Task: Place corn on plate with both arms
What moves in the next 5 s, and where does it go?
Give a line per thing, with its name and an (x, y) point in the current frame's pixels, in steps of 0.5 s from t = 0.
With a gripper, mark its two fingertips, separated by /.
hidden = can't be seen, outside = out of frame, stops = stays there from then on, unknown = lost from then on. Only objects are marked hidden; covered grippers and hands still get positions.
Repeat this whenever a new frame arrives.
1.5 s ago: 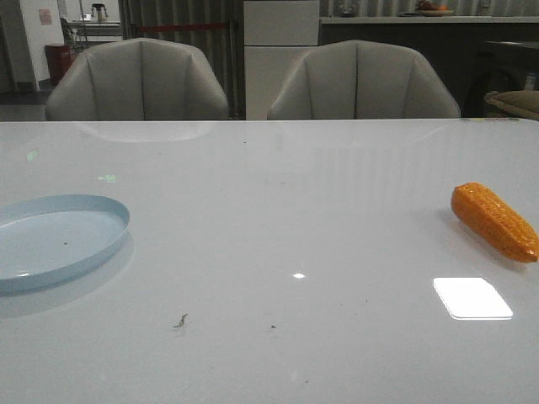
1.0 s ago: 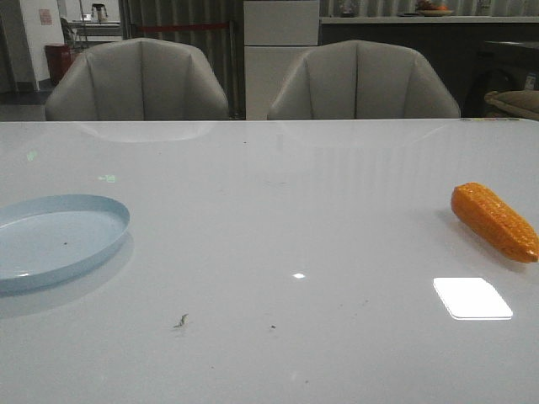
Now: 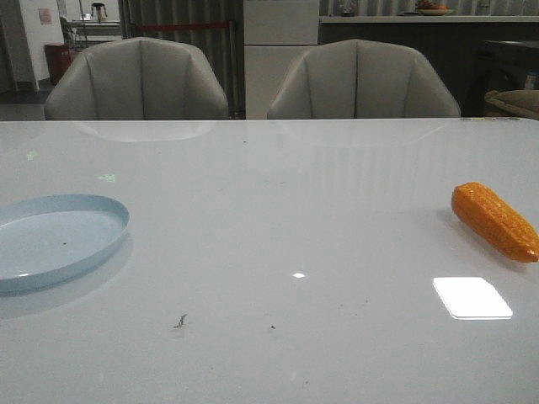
light blue plate: (45, 242) (45, 242) (45, 242) (45, 242) (45, 242) (45, 242) (56, 215) (94, 146) (220, 137) (287, 201) (291, 227)
robot's left gripper: outside outside outside outside outside outside outside (15, 140)/(25, 136) (149, 103)/(158, 98) (221, 215)/(230, 211) (212, 217)/(238, 206)

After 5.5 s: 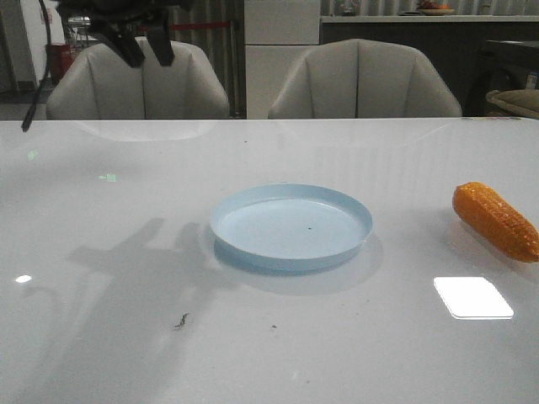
orange corn cob: (494, 221) (494, 221) (494, 221) (497, 224) (454, 157) (342, 145) (293, 205) (291, 221) stops
robot's left gripper: (146, 62)/(171, 61) outside outside outside outside outside outside outside outside outside outside
robot's right gripper: outside (491, 61)/outside (451, 183)/(495, 183) (453, 216)/(497, 216) (433, 170)/(472, 169) (269, 110)/(307, 106) (245, 214)/(281, 204) (247, 221)/(290, 208) (303, 6)/(354, 5) outside outside

